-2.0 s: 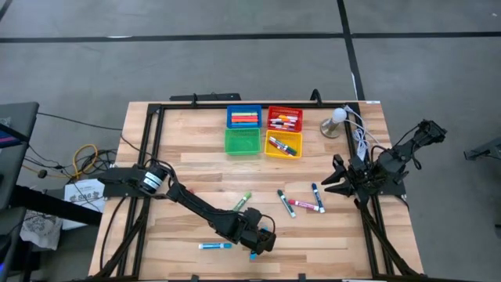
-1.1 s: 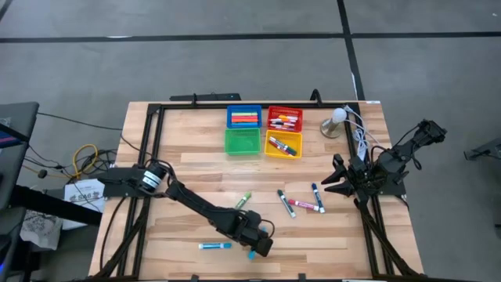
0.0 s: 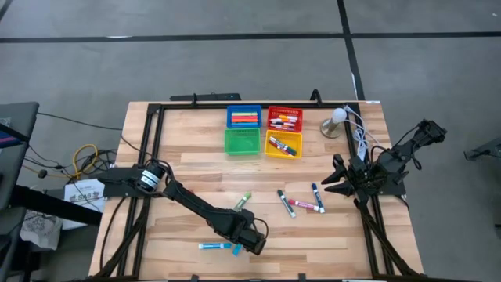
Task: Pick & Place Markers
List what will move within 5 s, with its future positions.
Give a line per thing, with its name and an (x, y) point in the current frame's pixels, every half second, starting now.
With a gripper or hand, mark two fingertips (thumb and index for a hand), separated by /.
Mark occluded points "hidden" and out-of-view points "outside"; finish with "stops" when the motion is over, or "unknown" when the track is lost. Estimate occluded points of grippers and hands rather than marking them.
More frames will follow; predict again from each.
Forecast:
light blue marker: (243, 240) (243, 240) (243, 240) (253, 242) (264, 244) (264, 229) (250, 189) (237, 132) (241, 120) stops
robot's left gripper: (238, 234)/(245, 239) (239, 233)/(246, 238) (239, 233)/(244, 236) (242, 234)/(244, 236) (256, 236)/(258, 239) (272, 241)/(273, 244) (251, 193)/(253, 196) (240, 126)/(241, 129) (248, 115)/(247, 118) (249, 117)/(249, 120) (250, 120)/(249, 123)
robot's right gripper: (324, 190)/(321, 184) (324, 190)/(321, 184) (324, 190)/(321, 184) (324, 190)/(321, 184) (324, 190)/(321, 184) (324, 190)/(321, 185) (324, 190)/(321, 184) (323, 190)/(321, 185) (322, 186)/(320, 180) (321, 181)/(320, 176) (319, 174)/(318, 169)

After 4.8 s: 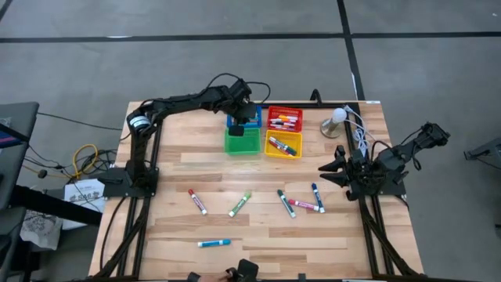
human hand: (229, 280)/(230, 273) (232, 276)/(230, 268) (229, 273)/(229, 264) (226, 270)/(228, 261) outside outside outside outside outside outside outside
robot's left gripper: (250, 118)/(250, 121) (250, 118)/(249, 121) (250, 114)/(249, 118) (249, 109)/(249, 117) (256, 106)/(259, 115) (266, 148)/(269, 160) (264, 182)/(269, 194) (259, 211)/(266, 222) (229, 233)/(234, 246) (214, 235)/(219, 247) (208, 245)/(213, 258)

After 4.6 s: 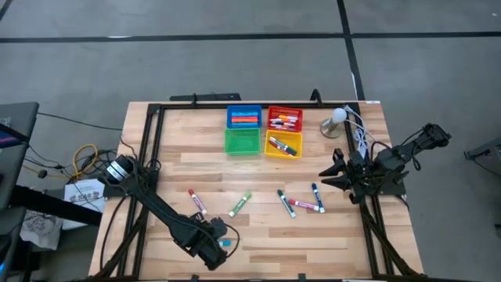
blue and white marker: (214, 245) (214, 245) (214, 245) (214, 244) (214, 238) (221, 243) (234, 232) (237, 210) (241, 188) (242, 164) (238, 139)
robot's left gripper: (209, 235)/(215, 247) (209, 245)/(213, 257) (211, 240)/(214, 253) (210, 238)/(213, 250) (214, 237)/(215, 241) (219, 245)/(220, 248) (230, 235)/(231, 238) (246, 212)/(246, 215) (245, 200)/(246, 203) (244, 159)/(245, 163) (244, 134)/(245, 138)

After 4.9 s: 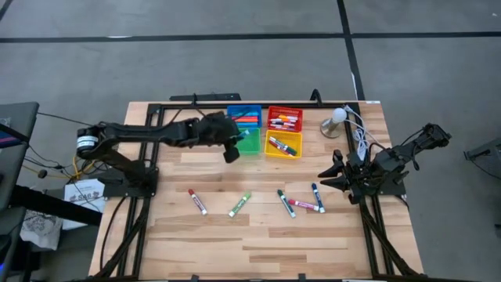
blue and white marker: (236, 139) (247, 140) (245, 141) (244, 143) (244, 145) stops
robot's left gripper: (242, 135)/(244, 139) (248, 139)/(249, 143) (245, 141)/(246, 145) (243, 142)/(244, 146) (243, 141)/(244, 146) (239, 153)/(241, 159) (220, 182)/(230, 187) (190, 206)/(202, 204) (190, 202)/(202, 198) (191, 206)/(202, 202) (192, 204)/(196, 203)

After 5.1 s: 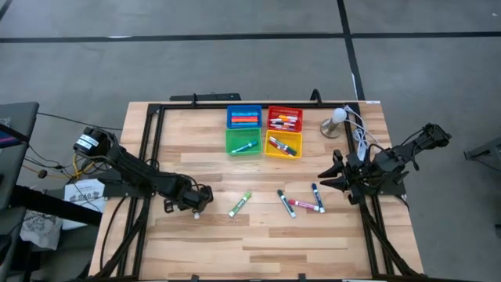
red-capped marker: (196, 204) (206, 202) (215, 193) (235, 157) (247, 138) (246, 139) (244, 141) stops
robot's left gripper: (193, 204)/(196, 203) (203, 203)/(205, 204) (215, 201)/(216, 204) (238, 157)/(240, 160) (253, 136)/(254, 139) (249, 136)/(250, 139) (245, 142)/(246, 145) (245, 142)/(245, 145) (244, 134)/(246, 141) (242, 152)/(240, 158) (246, 195)/(247, 201)

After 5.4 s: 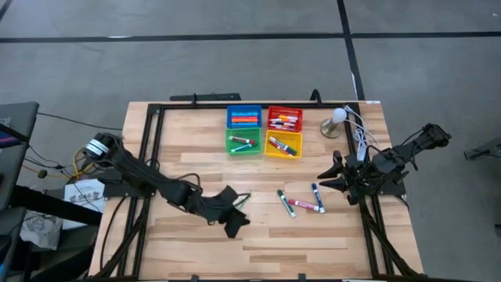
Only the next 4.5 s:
light green marker: (240, 204) (240, 204) (240, 204) (240, 204) (240, 205) (241, 206) (241, 206) (234, 202) (236, 187) (250, 168)
robot's left gripper: (247, 217)/(250, 223) (248, 218)/(252, 222) (259, 215)/(262, 220) (247, 200)/(253, 203) (241, 201)/(247, 204) (240, 204)/(246, 207) (240, 202)/(246, 206) (233, 199)/(236, 201) (240, 181)/(242, 183) (255, 165)/(254, 168)

